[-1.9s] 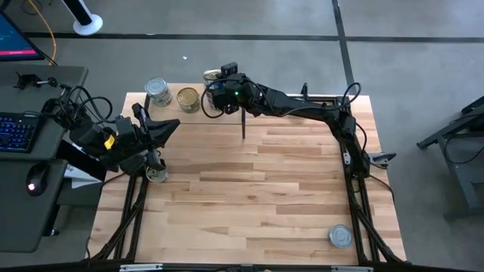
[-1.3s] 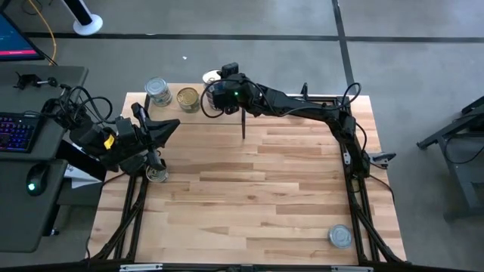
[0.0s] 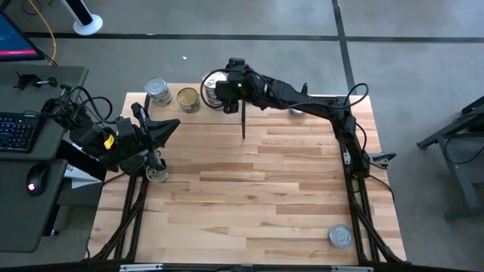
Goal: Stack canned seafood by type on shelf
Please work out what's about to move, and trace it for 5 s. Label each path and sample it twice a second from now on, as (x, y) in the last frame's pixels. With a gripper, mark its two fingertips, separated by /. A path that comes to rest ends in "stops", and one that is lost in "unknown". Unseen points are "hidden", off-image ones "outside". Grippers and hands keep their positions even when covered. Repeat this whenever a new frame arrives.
silver can with teal label: (298, 107) (298, 107) (298, 107) (298, 107) (298, 107) (297, 107) (292, 114) (278, 144) (260, 180) (245, 192) (239, 196)
robot's left gripper: (179, 120)/(179, 120) (179, 121)/(179, 121) (182, 124)/(182, 124) (213, 130)/(213, 130) (256, 156)/(256, 156) (257, 148)/(257, 148) (256, 154)/(256, 154) (244, 169)/(244, 169) (233, 181)/(233, 181) (225, 188)/(225, 188) (235, 198)/(235, 198)
robot's right gripper: (218, 91)/(221, 72) (218, 91)/(223, 71) (247, 136)/(249, 119) (286, 146)/(298, 137) (283, 109)/(296, 104) (297, 105)/(298, 105) (297, 109)/(297, 109) (283, 147)/(283, 147) (261, 184)/(261, 184) (236, 187)/(236, 187) (258, 197)/(258, 197)

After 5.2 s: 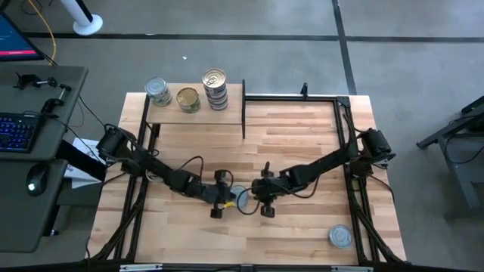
silver can with teal label: (238, 196) (237, 196) (237, 196) (236, 196) (234, 196) (233, 197) (231, 198) (232, 198) (230, 197) stops
robot's left gripper: (235, 197)/(235, 197) (227, 193)/(227, 193) (227, 194)/(227, 194) (226, 194)/(226, 194) (228, 195)/(228, 195) (227, 198)/(227, 198) (225, 200)/(225, 200) (224, 199)/(224, 199) (224, 199)/(224, 199) (223, 200)/(223, 200) (215, 192)/(215, 192)
robot's right gripper: (254, 198)/(254, 198) (251, 196)/(251, 196) (250, 196)/(250, 196) (247, 196)/(247, 196) (247, 196)/(247, 196) (245, 196)/(245, 196) (238, 198)/(238, 198) (234, 196)/(234, 196) (233, 196)/(233, 196) (229, 190)/(229, 190) (230, 188)/(229, 180)

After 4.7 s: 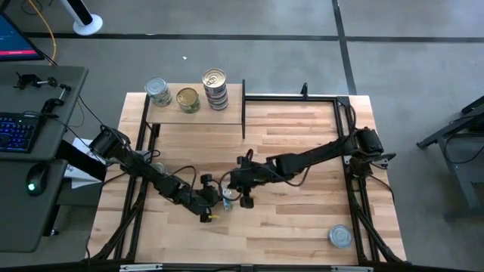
silver can with teal label: (228, 199) (228, 199) (227, 199) (226, 203) (224, 209) (223, 212) hidden hidden hidden hidden (193, 110)
robot's left gripper: (223, 200)/(223, 200) (207, 182)/(207, 182) (204, 172)/(204, 172) (205, 169)/(205, 169) (203, 167)/(203, 167) (201, 173)/(201, 173) (205, 172)/(205, 172) (194, 164)/(194, 164) (169, 142)/(169, 142) (158, 147)/(158, 147) (142, 165)/(142, 165)
robot's right gripper: (228, 187)/(228, 187) (226, 187)/(231, 176) (228, 192)/(240, 188) (215, 194)/(228, 191) (219, 195)/(232, 190) (227, 214)/(221, 200) (231, 213)/(221, 202) (232, 212)/(222, 201) (228, 207)/(223, 202) (214, 161)/(212, 155) (197, 120)/(197, 114)

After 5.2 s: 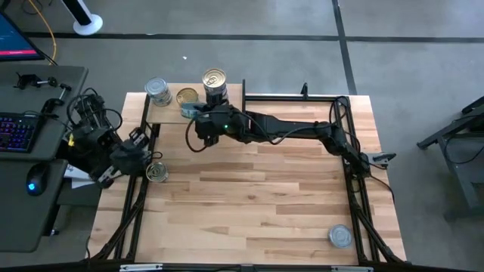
silver can with teal label: (193, 110) (204, 111) (215, 112) (222, 114) (228, 117) (233, 120) (234, 122) (232, 123) (205, 100) hidden hidden
robot's left gripper: (143, 155)/(143, 155) (157, 122)/(158, 124) (171, 123)/(174, 136) (216, 124)/(220, 139) (225, 110)/(233, 127) (221, 107)/(229, 126) (225, 112)/(231, 132) (227, 117)/(230, 128) (211, 103)/(215, 110) (162, 75)/(168, 79) (150, 79)/(155, 84)
robot's right gripper: (195, 114)/(195, 107) (201, 108)/(202, 101) (218, 110)/(221, 102) (247, 121)/(248, 113) (248, 125)/(248, 116) (241, 123)/(240, 114) (236, 129)/(235, 120) (236, 127)/(235, 118) (237, 116)/(239, 100) (245, 103)/(250, 86) (248, 106)/(253, 89)

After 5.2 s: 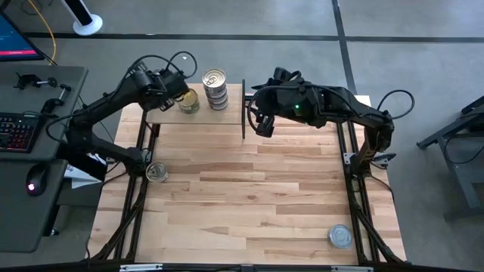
silver can with teal label: hidden hidden hidden hidden hidden hidden hidden hidden (220, 180) (224, 205) (224, 205)
silver can with teal label: hidden hidden hidden hidden hidden hidden hidden hidden (191, 179) (195, 194) (189, 194)
silver can with teal label: hidden hidden hidden hidden hidden (160, 93) hidden hidden (191, 154) stops
silver can with teal label: hidden hidden hidden (162, 97) (162, 97) (162, 97) (171, 105) (183, 130) (189, 145) (186, 145) (185, 145)
gold can with green label: (188, 100) (188, 100) (188, 100) (188, 100) (188, 100) (188, 100) (192, 100) (196, 101) stops
robot's left gripper: (148, 77)/(153, 82) (148, 77)/(152, 82) (149, 80)/(155, 90) (146, 82)/(152, 94) (146, 84)/(151, 96) (149, 83)/(155, 95) (177, 94)/(184, 103) (188, 92)/(195, 100) (185, 90)/(192, 99) (184, 89)/(190, 98) (195, 143)/(196, 153)

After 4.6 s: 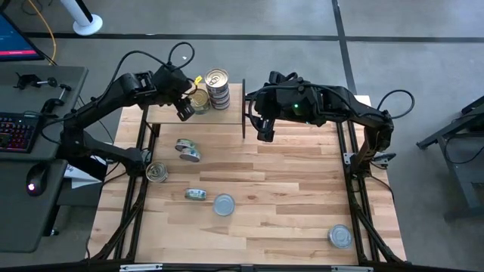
silver can with teal label: (196, 194) (187, 193) (176, 193) hidden hidden hidden hidden hidden hidden hidden hidden
robot's left gripper: (184, 90)/(190, 99) (193, 162)/(192, 173) (169, 183)/(170, 196) (164, 184)/(165, 199) (172, 186)/(172, 201) (177, 186)/(177, 192) (181, 132)/(184, 138) (160, 96)/(164, 101) (158, 95)/(162, 102) (160, 98)/(165, 107) (157, 100)/(164, 108)

